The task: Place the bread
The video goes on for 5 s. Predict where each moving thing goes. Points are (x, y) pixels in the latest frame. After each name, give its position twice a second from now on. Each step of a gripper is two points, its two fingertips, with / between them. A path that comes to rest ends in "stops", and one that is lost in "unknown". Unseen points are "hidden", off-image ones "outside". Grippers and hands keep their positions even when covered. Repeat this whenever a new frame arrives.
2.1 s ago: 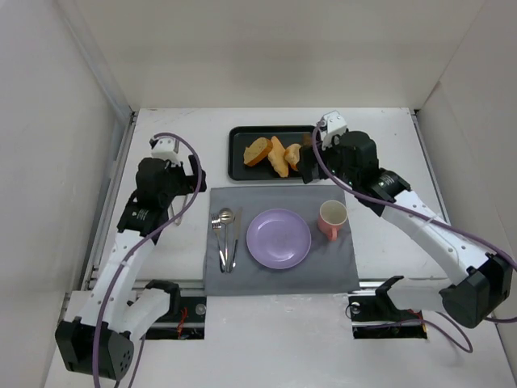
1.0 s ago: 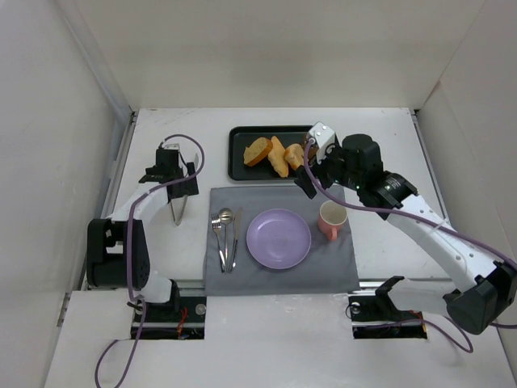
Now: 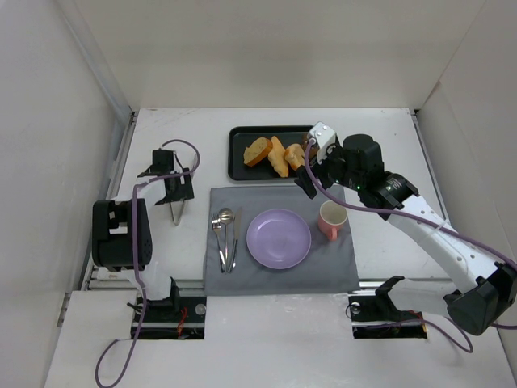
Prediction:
metal tongs: (179, 188) (179, 188) (180, 183) (188, 171) (212, 164) (230, 173) (238, 181) stops
robot's left gripper: (165, 201)/(187, 198) (169, 202)/(189, 199) (175, 200)/(184, 199) (178, 180)/(186, 178) (213, 163)/(221, 164) (233, 173)/(240, 176) (232, 182)/(239, 186) (231, 183)/(238, 187) (234, 185)/(241, 190) (235, 184)/(239, 187) (233, 181)/(237, 183)
robot's right gripper: (294, 179)/(315, 157) (294, 180)/(314, 157) (294, 180)/(314, 157) (294, 180)/(314, 157) (297, 177)/(318, 155) (299, 173)/(322, 152) (299, 172)/(322, 151) (300, 171)/(324, 150) stops

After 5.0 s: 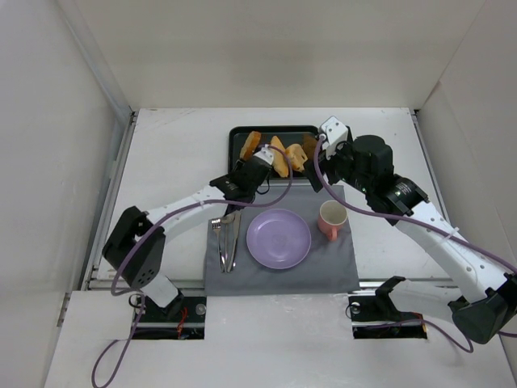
metal tongs: (242, 182) (242, 186) (246, 220) (249, 244) (248, 251) (246, 251) (235, 241) (208, 178) (176, 159) (173, 169) (175, 179)
bread slice with brown crust: (250, 146) (266, 147) (282, 192) (286, 228) (286, 237) (284, 231) stops
robot's left gripper: (233, 181)/(237, 183) (237, 188)/(243, 190) (238, 228)/(243, 230) (239, 251)/(244, 252) (237, 257)/(243, 259) (234, 256)/(242, 259) (226, 250)/(233, 252) (210, 192)/(217, 193) (172, 174)/(179, 174) (169, 183)/(177, 183) (173, 193)/(182, 192)
robot's right gripper: (302, 169)/(326, 148) (306, 165)/(332, 145) (308, 163)/(335, 144) (309, 162)/(336, 143) (310, 161)/(337, 143) (310, 161)/(337, 142) (310, 161)/(337, 142) (310, 162)/(336, 143) (309, 162)/(335, 143) (308, 163)/(334, 143) (296, 176)/(319, 157)

